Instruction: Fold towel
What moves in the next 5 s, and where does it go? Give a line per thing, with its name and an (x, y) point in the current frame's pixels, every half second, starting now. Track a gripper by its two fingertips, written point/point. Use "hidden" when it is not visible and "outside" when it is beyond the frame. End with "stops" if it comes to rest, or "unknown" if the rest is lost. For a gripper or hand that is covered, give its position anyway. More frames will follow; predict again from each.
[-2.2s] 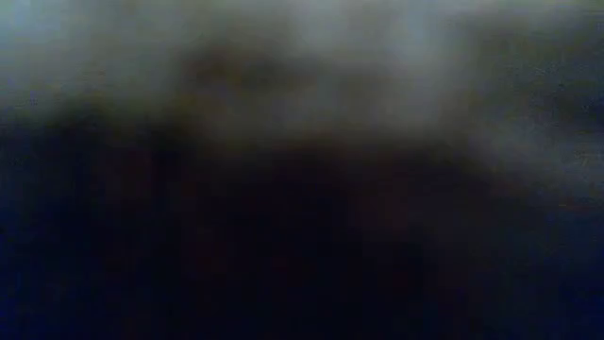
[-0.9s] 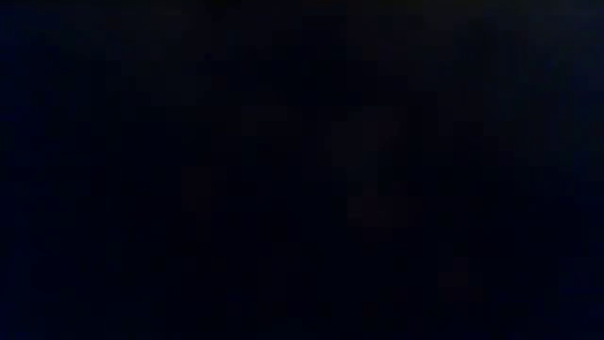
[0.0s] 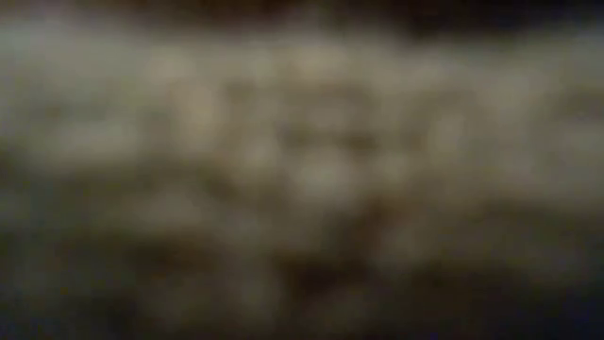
peach towel with white stripes: (302, 170) (302, 208) (304, 231) (306, 253) (307, 263) stops
left gripper: outside (61, 161)/(85, 161) (83, 172)/(101, 171) (105, 183)/(117, 181) (90, 186)/(97, 183) (49, 183)/(53, 179) (8, 180)/(9, 175) (0, 197)/(3, 190) (0, 220)/(7, 209) (0, 242)/(8, 230) (0, 251)/(3, 241)

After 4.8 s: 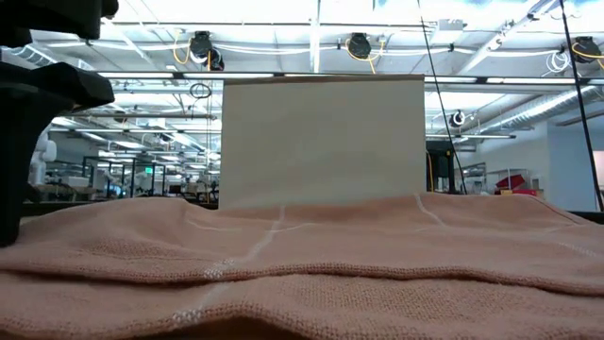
left gripper: (0, 255)/(6, 244) (0, 246)/(0, 236) (0, 236)/(0, 231) (0, 244)/(0, 237) (0, 252)/(0, 242) (0, 260)/(0, 247) (0, 245)/(2, 235) (0, 230)/(4, 223) (5, 208)/(11, 202) (18, 174)/(25, 169) (30, 141)/(40, 137)
right gripper: outside outside outside outside outside outside outside outside (225, 263)/(273, 299) (243, 271)/(276, 308) (262, 279)/(279, 318)

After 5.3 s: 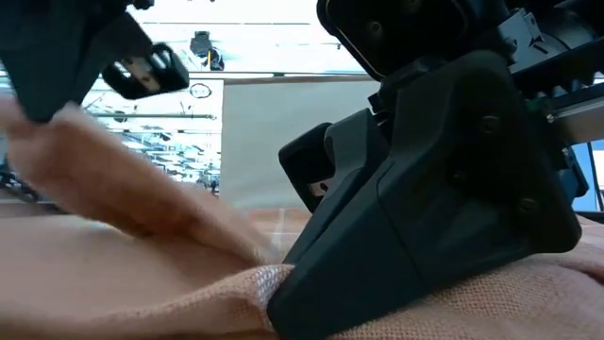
left gripper: (38, 121)/(49, 117) (35, 104)/(46, 101) (24, 103)/(35, 100) (24, 99)/(35, 96) (26, 92)/(37, 89) (29, 90)/(40, 87) (29, 90)/(41, 87) stops
right gripper: (274, 283)/(280, 323) (301, 283)/(358, 319) (490, 263)/(527, 285) outside outside outside outside outside outside outside outside

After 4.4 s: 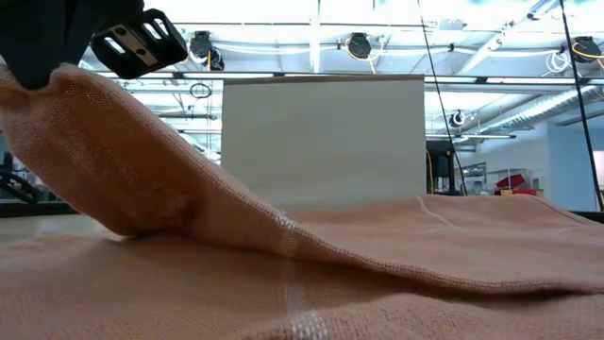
peach towel with white stripes: (302, 249) (302, 249) (302, 248) (302, 240) (302, 230) (302, 209) (302, 188) (303, 187) (305, 218) (306, 249) (316, 259)
left gripper: (30, 89)/(42, 86) (32, 86)/(43, 84) (35, 81)/(46, 79) (44, 84)/(55, 81) (54, 89)/(65, 86) outside outside outside outside (0, 127)/(0, 123) (0, 202)/(5, 188)

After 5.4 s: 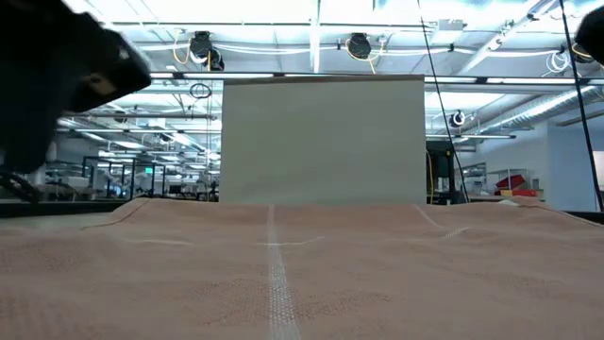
peach towel with white stripes: (316, 259) (316, 259) (319, 259) (318, 259) (317, 259) (317, 259) (316, 258) (321, 238) (336, 191) (351, 144) (316, 181)
left gripper: (0, 179)/(26, 168) (193, 172)/(206, 168) (221, 240)/(238, 233) (197, 252)/(216, 243) (160, 250)/(180, 238) (163, 250)/(184, 236) (172, 249)/(188, 237) (183, 215)/(192, 212) (189, 138)/(197, 134) (194, 60)/(202, 57) (141, 109)/(151, 103)
right gripper: outside (527, 77)/(570, 73) (480, 180)/(505, 193) (501, 196)/(530, 209) (539, 191)/(578, 199) (551, 230)/(590, 237) (556, 236)/(582, 240) (550, 206)/(560, 213) (527, 131)/(534, 137) (503, 57)/(508, 61) (575, 139)/(576, 143)

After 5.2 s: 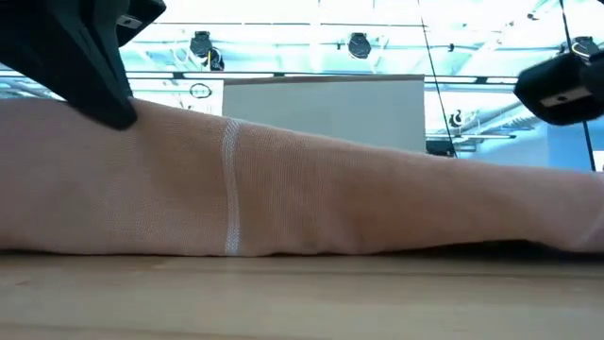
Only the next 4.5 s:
peach towel with white stripes: (302, 196) (294, 204) (298, 223) (302, 234) (306, 233) (309, 233) (321, 228) (334, 221) (331, 224) (316, 233)
left gripper: (120, 128)/(131, 121) (68, 130)/(80, 122) (21, 141)/(47, 130) (185, 105)/(200, 99) (365, 189)/(374, 182) (428, 210)/(438, 203) (443, 221)/(453, 214) (451, 237)/(461, 229) (449, 242)/(459, 234) (440, 240)/(450, 233)
right gripper: (602, 172)/(602, 176) (602, 191)/(602, 195) outside outside outside outside outside outside outside (457, 139)/(536, 168)

